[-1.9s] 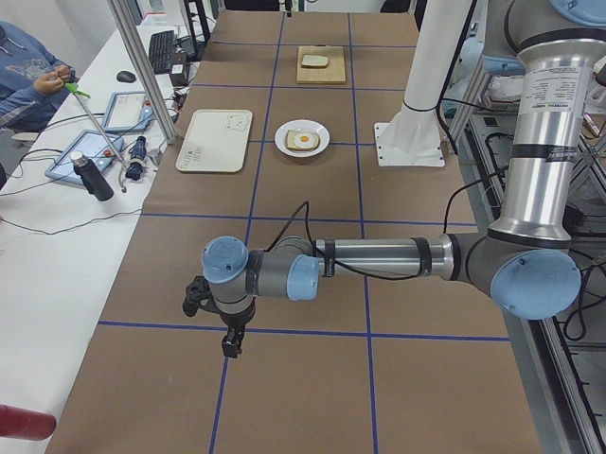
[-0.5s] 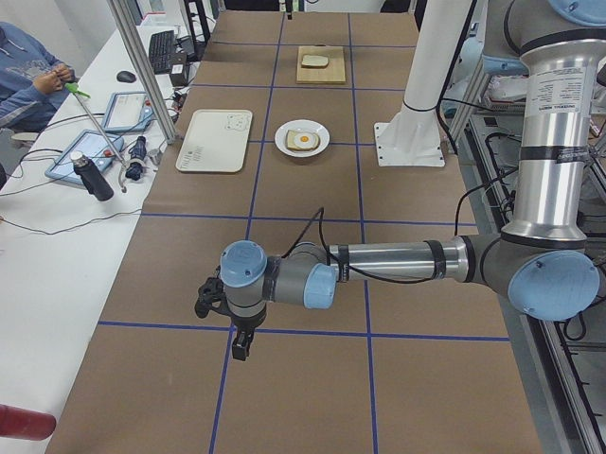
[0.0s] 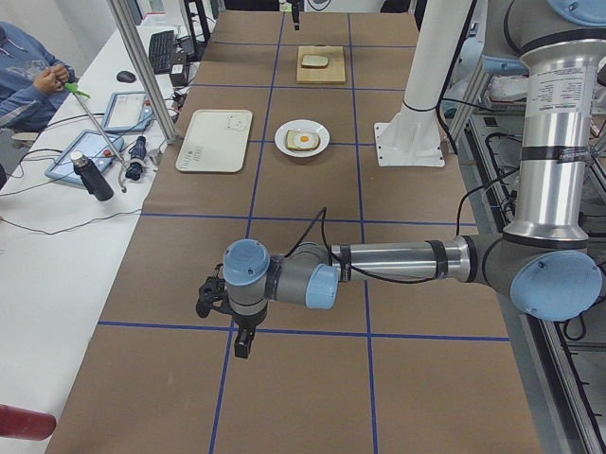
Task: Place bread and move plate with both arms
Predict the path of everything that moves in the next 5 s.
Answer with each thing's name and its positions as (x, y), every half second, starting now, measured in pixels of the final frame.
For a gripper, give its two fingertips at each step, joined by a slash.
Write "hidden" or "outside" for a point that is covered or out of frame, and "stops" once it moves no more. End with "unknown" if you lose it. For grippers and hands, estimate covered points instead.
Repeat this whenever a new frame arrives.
plain bread slice: (314, 61) (314, 61) (314, 61) (314, 61) (314, 61) (314, 62) (314, 62) (314, 62) (307, 61) (291, 62) (287, 85)
robot's left gripper: (246, 350)/(256, 316) (245, 350)/(255, 316) (245, 349)/(255, 315) (244, 347)/(254, 313) (244, 346)/(254, 312) (244, 346)/(254, 312) (243, 345)/(254, 312) (243, 345)/(254, 311) (243, 344)/(254, 311) (245, 341)/(255, 307) (246, 337)/(256, 303)
robot's right gripper: (299, 31)/(299, 25) (309, 45)/(309, 39) (314, 53)/(314, 47) (313, 58)/(313, 52) (313, 59)/(314, 53) (314, 59)/(314, 54) (314, 59)/(315, 56) (315, 58)/(315, 57) (309, 52)/(309, 52) (290, 50)/(290, 50) (284, 72)/(284, 72)

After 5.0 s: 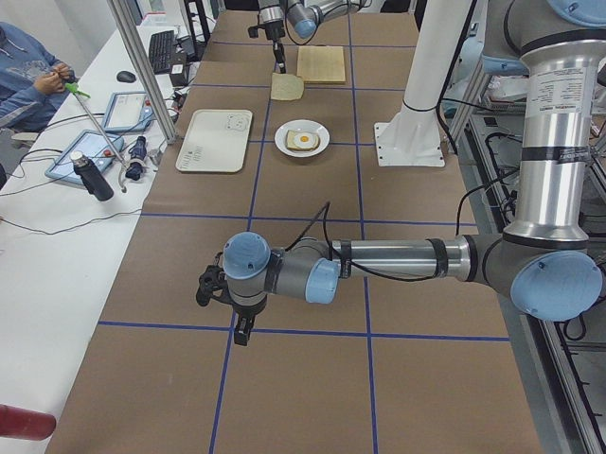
plain bread slice: (287, 87) (284, 111) (281, 133) stops
robot's left gripper: (246, 337)/(256, 303) (245, 336)/(256, 303) (245, 335)/(255, 302) (244, 332)/(254, 299) (240, 308)/(248, 275) (241, 286)/(249, 253) (244, 275)/(251, 243) (249, 234)/(252, 205) (263, 181)/(260, 155) (286, 158)/(281, 136) (294, 159)/(291, 138)
robot's right gripper: (285, 74)/(285, 74) (295, 110)/(295, 110) (304, 120)/(304, 120) (299, 116)/(299, 116) (282, 95)/(282, 95) (268, 67)/(272, 66) (266, 67)/(271, 64) (266, 45)/(270, 40) (275, 32)/(277, 25) (280, 30)/(282, 24) (281, 31)/(283, 24)

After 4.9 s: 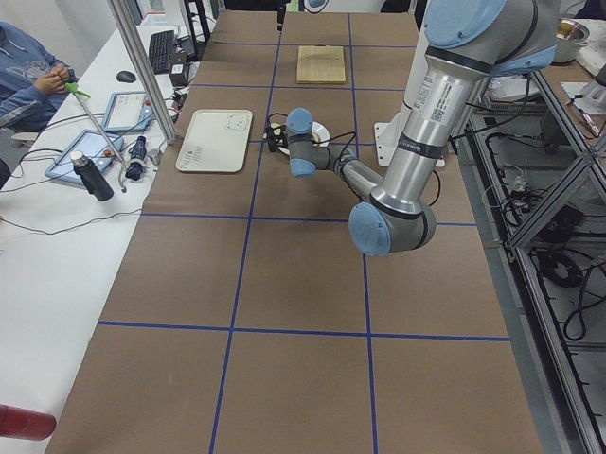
plain bread slice: (281, 133) (281, 133) (281, 133) (281, 133) (281, 133) (281, 132) (279, 128) (276, 124) (252, 123) (221, 124) (210, 125)
white plate with egg toast: (302, 138) (302, 138) (302, 138) (302, 138) (302, 138) (301, 137) (298, 135) (293, 131) (269, 128) (238, 127) (227, 126)
robot's left gripper: (294, 158)/(291, 137) (292, 157)/(290, 136) (296, 160)/(295, 141) (303, 160)/(302, 144) (310, 158)/(309, 146) (313, 155)/(313, 148) (313, 150)/(313, 148) (305, 143)/(305, 142) (287, 135)/(287, 134) (255, 136)/(255, 135) (242, 137)/(241, 136)

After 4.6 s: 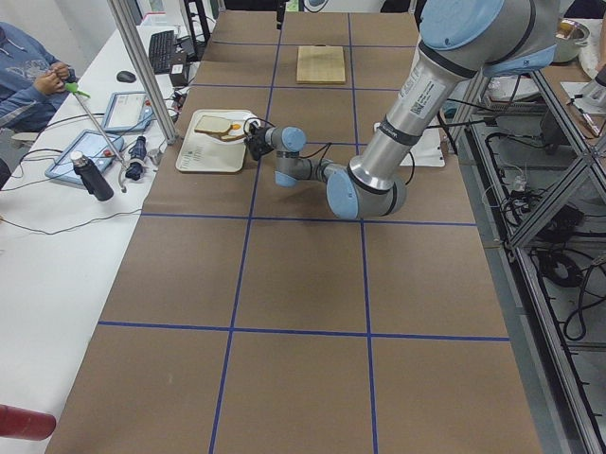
robot's left gripper: (250, 137)/(249, 136) (241, 135)/(240, 134) (238, 125)/(237, 124) (242, 128)/(237, 118) (268, 137)/(258, 118) (287, 151)/(278, 128) (268, 190)/(269, 164) (256, 246)/(266, 223) (261, 280)/(272, 254) (270, 285)/(279, 257) (283, 280)/(290, 251)
robot's right gripper: (281, 29)/(283, 22) (281, 30)/(283, 23) (281, 30)/(284, 23) (281, 32)/(284, 25) (281, 32)/(283, 25) (280, 33)/(282, 26) (279, 32)/(281, 25) (277, 31)/(279, 23) (277, 27)/(278, 18) (286, 21)/(285, 12) (291, 17)/(291, 9)

